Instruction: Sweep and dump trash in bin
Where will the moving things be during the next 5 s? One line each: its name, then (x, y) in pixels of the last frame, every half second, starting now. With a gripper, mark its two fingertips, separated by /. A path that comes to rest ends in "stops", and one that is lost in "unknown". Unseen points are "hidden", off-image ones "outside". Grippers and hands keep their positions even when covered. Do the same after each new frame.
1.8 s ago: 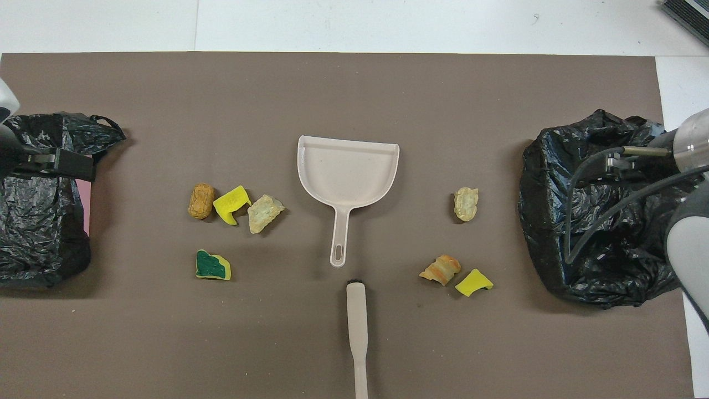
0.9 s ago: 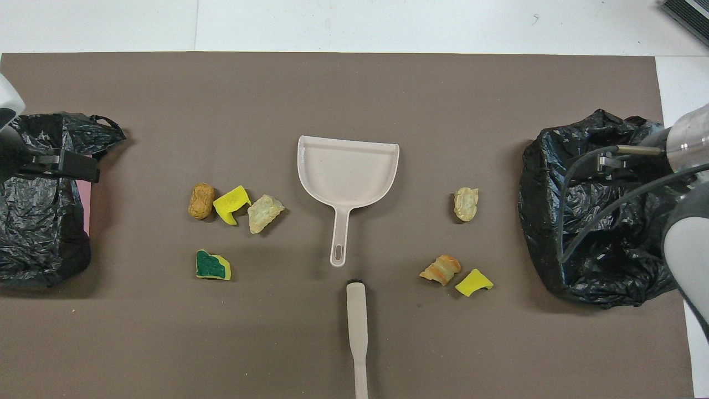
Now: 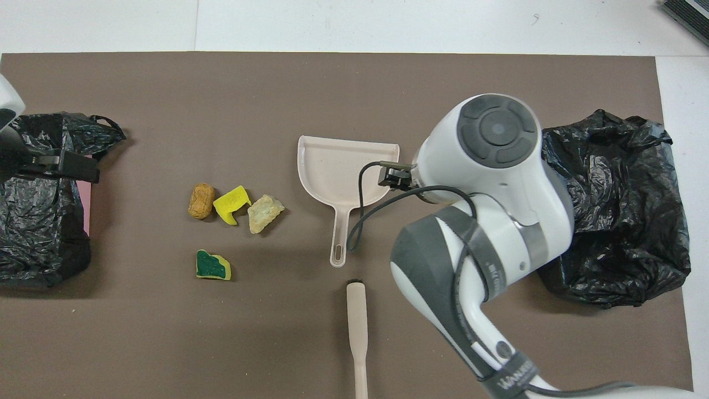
beige dustpan: (347, 184) (347, 184) (347, 184) (347, 184) (352, 185) (359, 179) (360, 159) (360, 170) (363, 198) (367, 209) (367, 207)
robot's left gripper: (92, 174)/(31, 172) (92, 177)/(31, 175) (91, 178)/(30, 175) (95, 181)/(35, 178) (147, 204)/(95, 197) (223, 252)/(180, 240) (292, 304)/(254, 287) (351, 351)/(310, 338) (376, 383)/(333, 372) (380, 379)/(339, 368) (372, 378)/(346, 371)
robot's right gripper: (446, 194)/(398, 184) (385, 220)/(341, 209) (359, 238)/(318, 228) (359, 239)/(323, 229) (350, 236)/(334, 232) (358, 229)/(344, 227) (391, 206)/(376, 210) (419, 199)/(408, 211) (428, 214)/(423, 228) stops

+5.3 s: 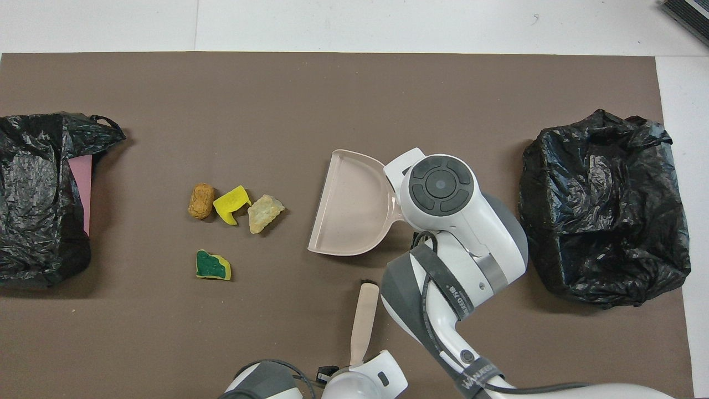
beige dustpan: (364, 206) (362, 208) (360, 209) (351, 215) (343, 219) stops
beige hand brush: (360, 342) (305, 310) (251, 277) (211, 280) (212, 285) (219, 245) (195, 230) (185, 231) (223, 237) (290, 246) (284, 235)
brown nugget: (202, 201) (202, 201) (202, 201) (202, 201) (203, 199) (208, 191) (209, 186) (214, 186) (247, 185) (308, 190) (328, 193)
L-shaped yellow sponge scrap: (232, 204) (232, 204) (232, 204) (232, 204) (233, 200) (239, 186) (240, 183) (244, 182) (272, 178) (343, 187) (352, 192)
large bread chunk: (265, 213) (265, 213) (265, 213) (265, 213) (265, 213) (265, 213) (265, 213) (265, 213) (275, 216) (331, 232) (345, 234)
green and yellow sponge scrap: (213, 265) (213, 265) (213, 265) hidden (219, 256) (231, 223) (219, 218) (223, 219) (249, 226) (312, 242) (316, 241)
robot's left gripper: (360, 374)/(349, 371) (323, 339)/(310, 338) (268, 298)/(255, 301) (228, 301)/(218, 311) (234, 296)/(226, 305) (251, 254)/(242, 263) (209, 242)/(198, 249) (192, 255)/(180, 258) (228, 258)/(217, 258) (304, 272)/(292, 271) (287, 253)/(275, 253)
robot's right gripper: (425, 211)/(422, 225) (425, 210)/(421, 225) (420, 211)/(417, 226) (409, 210)/(407, 225) (399, 212)/(399, 226) stops

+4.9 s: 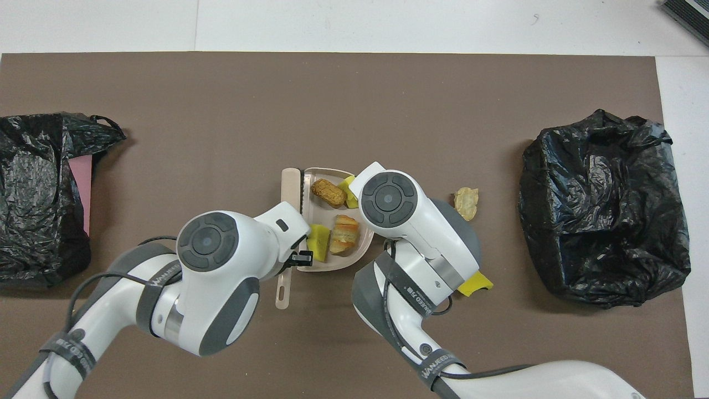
beige dustpan: (343, 219) (346, 219) (348, 218) (349, 217) (364, 208) (413, 188) (500, 182) (591, 196) (627, 214) (639, 212) (632, 208)
beige hand brush: (288, 235) (259, 235) (268, 276) (291, 318) (300, 331) stops
brown nugget: (328, 193) (330, 192) (333, 191) (335, 189) (349, 180) (403, 158) (493, 150) (585, 166) (628, 185) (630, 182) (600, 172)
L-shaped yellow sponge scrap: (352, 192) (353, 191) (356, 190) (357, 188) (372, 179) (428, 159) (522, 156) (616, 176) (658, 196) (666, 187) (636, 167)
large bread chunk: (345, 234) (346, 233) (348, 232) (349, 231) (362, 223) (410, 205) (490, 202) (574, 214) (614, 232) (626, 226) (599, 207)
green and yellow sponge scrap: (317, 242) (311, 239) (312, 238) (313, 237) (327, 227) (373, 205) (452, 195) (541, 200) (582, 214) (594, 216) (569, 208)
robot's left gripper: (294, 258)/(282, 257) (268, 258)/(256, 259) (276, 296)/(264, 297) (304, 345)/(292, 347) (311, 359)/(300, 361) (319, 342)/(289, 349) (298, 271)/(257, 281) (246, 209)/(205, 213) (190, 176)/(145, 177) (140, 174)/(90, 172) (120, 178)/(65, 175)
robot's right gripper: (403, 213)/(403, 227) (405, 213)/(404, 227) (407, 212)/(407, 226) (407, 212)/(407, 226) (423, 203)/(422, 217) (482, 195)/(478, 211) (582, 209)/(574, 225) (673, 236)/(664, 251) outside outside outside

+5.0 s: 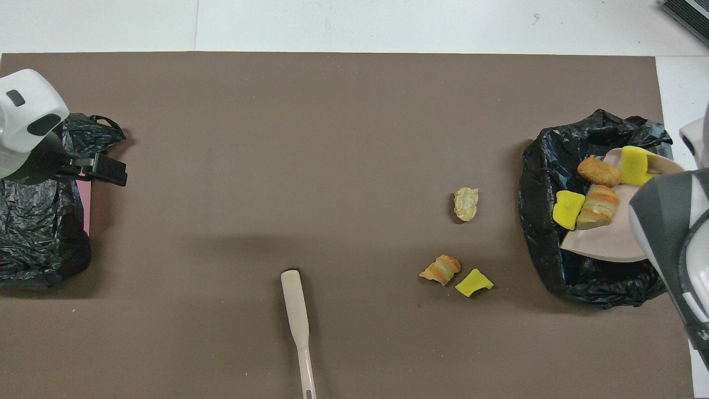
beige dustpan: (631, 208) (648, 204) (637, 187) (560, 164) (462, 154) (364, 161) (305, 169) (287, 174) stops
brown nugget: (599, 172) (575, 158) (575, 157) hidden hidden (575, 157) stops
L-shaped yellow sponge scrap: (636, 166) (601, 165) (610, 167) hidden hidden (610, 167) stops
green and yellow sponge scrap: (568, 208) (569, 211) (568, 211) (578, 219) hidden (573, 222) stops
robot's left gripper: (120, 178)/(65, 175) (118, 180)/(62, 177) (99, 182)/(39, 178) (101, 187)/(41, 180) (99, 187)/(39, 180) (97, 187)/(36, 180) (95, 187)/(35, 180) (84, 186)/(23, 181) (90, 190)/(29, 184) (136, 185)/(79, 175) (217, 174)/(166, 167)
robot's right gripper: outside outside outside (643, 210)/(627, 225) (482, 221)/(464, 227) (370, 221)/(353, 223) (310, 221)/(295, 222) (296, 230)/(282, 231) (301, 221)/(279, 222) (308, 254)/(275, 257) (314, 325)/(278, 332)

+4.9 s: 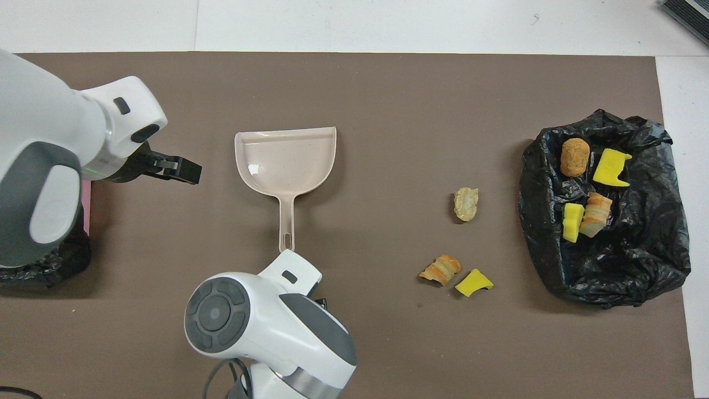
beige dustpan: (286, 175) (286, 175) (286, 175) (287, 172) (285, 173) (285, 174) (284, 171) (276, 160) (281, 185) (300, 224) (318, 261)
beige hand brush: hidden (299, 331) (299, 331) (299, 331) (299, 331) (316, 324) (346, 305) (372, 286) (405, 290) (441, 302) (471, 315)
robot's left gripper: (193, 176)/(141, 167) (275, 188)/(230, 184) (304, 220)/(266, 220) (292, 218)/(278, 218) (290, 217)/(276, 217) (292, 220)/(269, 221) (287, 221)/(273, 222) (261, 212)/(248, 209) (233, 231)/(223, 222) (244, 254)/(237, 242) (254, 287)/(250, 273)
robot's right gripper: (315, 310)/(278, 316) (325, 354)/(291, 361) (324, 369)/(291, 378) (325, 375)/(293, 383) (316, 377)/(304, 380) (320, 374)/(307, 376) (355, 353)/(342, 352) (374, 330)/(361, 328) (403, 335)/(390, 332) (443, 353)/(430, 348) (449, 363)/(438, 355)

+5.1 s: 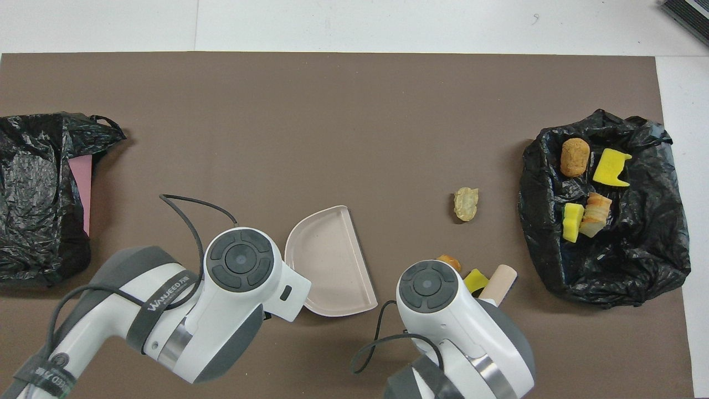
beige dustpan: (320, 266) (337, 263) (344, 268) (346, 268) (346, 262) (337, 245) (335, 227) (336, 232) (339, 238) (341, 233) (328, 219)
beige hand brush: (473, 317) (473, 319) (468, 308) (431, 284) (388, 299) (403, 263) (476, 225) (492, 228) (428, 250) (392, 255) (393, 262)
oval bread piece: (466, 204) (466, 204) (466, 204) (466, 204) (466, 204) (466, 204) hidden (466, 204) (398, 228) (367, 234) (349, 222)
striped croissant piece: (441, 269) (441, 269) (441, 269) (405, 261) (351, 280) (339, 262) (335, 245) (336, 250) (339, 255) (337, 253) (321, 241)
small yellow sponge scrap: (474, 283) hidden hidden (427, 254) (371, 270) (357, 245) (352, 227) (353, 232) (356, 237) (345, 230) (328, 215)
robot's left gripper: (257, 290)/(253, 276) (274, 285)/(271, 270) (284, 288)/(281, 274) (285, 287)/(283, 273) (287, 282)/(285, 268) (277, 268)/(274, 254) (274, 253)/(270, 240) (275, 258)/(271, 245) (280, 266)/(275, 252) (284, 261)/(280, 247) (269, 245)/(265, 232)
robot's right gripper: (452, 364)/(441, 356) (459, 363)/(449, 354) (445, 340)/(435, 331) (423, 321)/(412, 315) (387, 345)/(375, 343) (419, 299)/(408, 301) (500, 258)/(487, 259) (514, 260)/(501, 261) (445, 287)/(434, 290) (408, 298)/(396, 302) (411, 302)/(398, 305)

